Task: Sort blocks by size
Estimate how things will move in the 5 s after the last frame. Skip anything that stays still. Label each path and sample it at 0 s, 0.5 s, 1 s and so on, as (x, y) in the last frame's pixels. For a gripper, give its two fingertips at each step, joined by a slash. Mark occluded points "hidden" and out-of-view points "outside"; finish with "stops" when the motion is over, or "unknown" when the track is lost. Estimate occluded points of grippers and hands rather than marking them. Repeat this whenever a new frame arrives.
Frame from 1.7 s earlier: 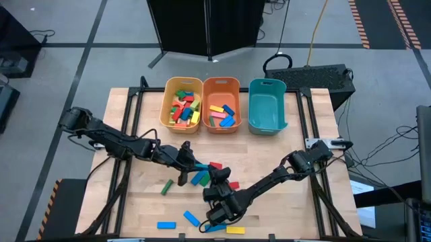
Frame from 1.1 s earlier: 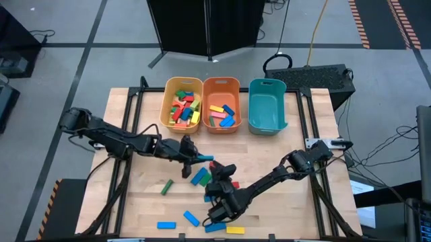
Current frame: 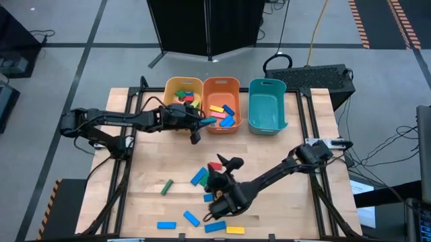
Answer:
teal block: (208, 121) (207, 118) (210, 115) (216, 113) (218, 115) (218, 120) stops
robot's left gripper: (208, 121)/(209, 123) (207, 118)/(208, 120) (207, 114)/(208, 116) (215, 114)/(216, 116) (215, 110)/(218, 116) (209, 108)/(212, 116) (186, 119)/(189, 129) (171, 143)/(174, 152) (180, 158)/(183, 167) (182, 164)/(185, 173) (183, 166)/(186, 175)
robot's right gripper: (210, 162)/(218, 153) (207, 153)/(216, 143) (223, 146)/(232, 136) (228, 153)/(237, 144) (224, 158)/(232, 148) (223, 158)/(230, 147) (204, 170)/(205, 157) (200, 175)/(198, 163) (201, 175)/(198, 164) (204, 178)/(200, 167) (204, 176)/(201, 168)

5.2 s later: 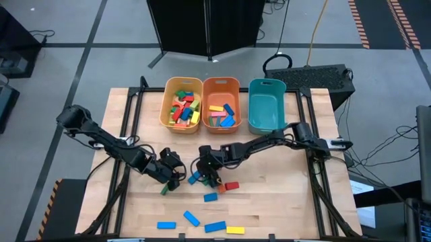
long blue block: (196, 176) (196, 177) (195, 175) (198, 176) (196, 169) (195, 170) (196, 168) (197, 167) (204, 156) (211, 141) (216, 117)
robot's left gripper: (183, 166)/(186, 175) (184, 165)/(186, 174) (184, 164)/(187, 173) (184, 162)/(187, 172) (185, 167)/(187, 177) (190, 168)/(191, 178) (192, 166)/(193, 175) (193, 166)/(194, 171) (195, 158)/(197, 163) (208, 142)/(209, 147) (212, 115)/(213, 120)
robot's right gripper: (203, 174)/(201, 166) (207, 176)/(204, 169) (205, 173)/(204, 168) (206, 175)/(205, 170) (205, 170)/(205, 164) (205, 171)/(205, 165) (205, 171)/(204, 165) (205, 168)/(206, 160) (222, 158)/(224, 150) (234, 163)/(237, 155) (230, 167)/(232, 159)

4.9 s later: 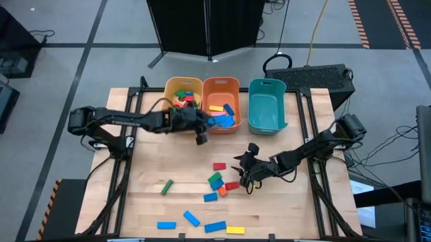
long blue block: (217, 120) (215, 108) (220, 107) (223, 105) (222, 106) (221, 109) stops
robot's left gripper: (212, 120)/(213, 125) (210, 106)/(212, 111) (216, 107)/(218, 112) (218, 104)/(220, 109) (217, 105)/(219, 109) (217, 103)/(220, 111) (211, 113)/(213, 122) (198, 139)/(200, 148) (180, 155)/(183, 164) (165, 176)/(170, 184) (165, 182)/(170, 190)
robot's right gripper: (231, 166)/(234, 158) (226, 169)/(228, 161) (224, 169)/(226, 161) (225, 169)/(228, 162) (225, 169)/(228, 162) (225, 169)/(227, 161) (224, 168)/(225, 160) (210, 175)/(210, 167) (201, 177)/(199, 169) (197, 171)/(196, 163) (197, 171)/(196, 163)

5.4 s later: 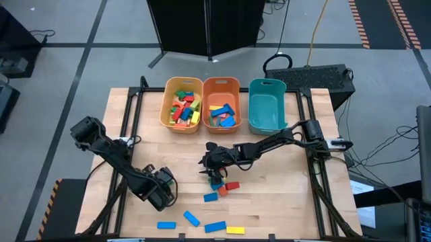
slim green block: hidden hidden hidden hidden hidden hidden (218, 119) (223, 111) (227, 113) (232, 115) (234, 116)
robot's left gripper: (163, 180)/(167, 187) (166, 180)/(167, 182) (166, 177)/(169, 182) (173, 174)/(173, 175) (186, 161)/(187, 164) (201, 139)/(201, 142) (217, 119)/(217, 121) (221, 110)/(222, 113) (220, 106)/(222, 111) (212, 116)/(214, 122) (192, 154)/(193, 161)
robot's right gripper: (199, 171)/(199, 163) (204, 173)/(204, 165) (205, 174)/(205, 167) (215, 172)/(216, 164) (227, 172)/(229, 164) stops

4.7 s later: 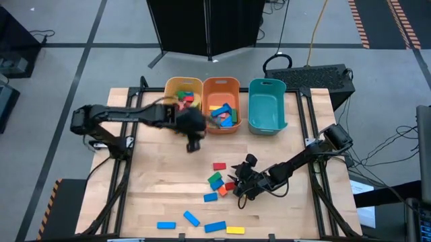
robot's left gripper: (203, 130)/(204, 136) (189, 165)/(190, 173) (175, 194)/(175, 202) (173, 217)/(172, 225) (171, 217)/(169, 232) (169, 215)/(167, 229) (170, 215)/(169, 220) (180, 198)/(179, 202) (187, 182)/(186, 186) (196, 161)/(195, 166) (214, 134)/(213, 139)
robot's right gripper: (228, 174)/(231, 167) (227, 171)/(230, 163) (226, 167)/(229, 160) (225, 166)/(228, 159) (225, 166)/(228, 159) (225, 165)/(228, 158) (225, 164)/(228, 157) (226, 163)/(229, 156) (226, 164)/(229, 157) (229, 164)/(232, 158) (229, 166)/(233, 159)

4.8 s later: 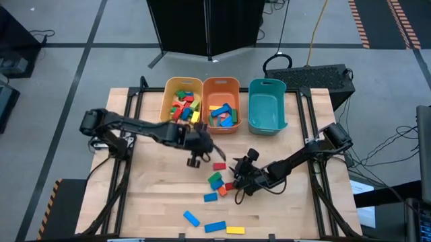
teal block: (218, 122) (218, 122) (218, 122) (218, 122) (217, 122) hidden hidden hidden (215, 134) (215, 130) (217, 123)
long blue block: (220, 111) (220, 111) (220, 111) (220, 111) (220, 111) (220, 114) (218, 121) (218, 122) (218, 122) (219, 120) (220, 114)
slim green block: (234, 116) (234, 116) (234, 116) (234, 116) (234, 116) (233, 119) (231, 126) (231, 127) (231, 127) (232, 124) (234, 118)
blue rectangular block: hidden hidden (222, 112) (222, 111) (224, 117) (224, 126) (223, 134) (222, 135) (222, 135) (224, 130) (225, 124)
orange bin: (221, 105) (221, 105) (221, 105) (221, 105) (221, 105) (220, 109) (218, 117) (218, 118) (218, 118) (220, 114) (222, 108)
robot's left gripper: (207, 145)/(206, 150) (222, 119)/(222, 124) (225, 108)/(225, 113) (224, 109)/(224, 114) (219, 107)/(220, 115) (217, 109)/(218, 119) (215, 131)/(214, 141) (214, 132)/(212, 143) (211, 162)/(207, 174) (213, 143)/(212, 154) (215, 135)/(214, 146)

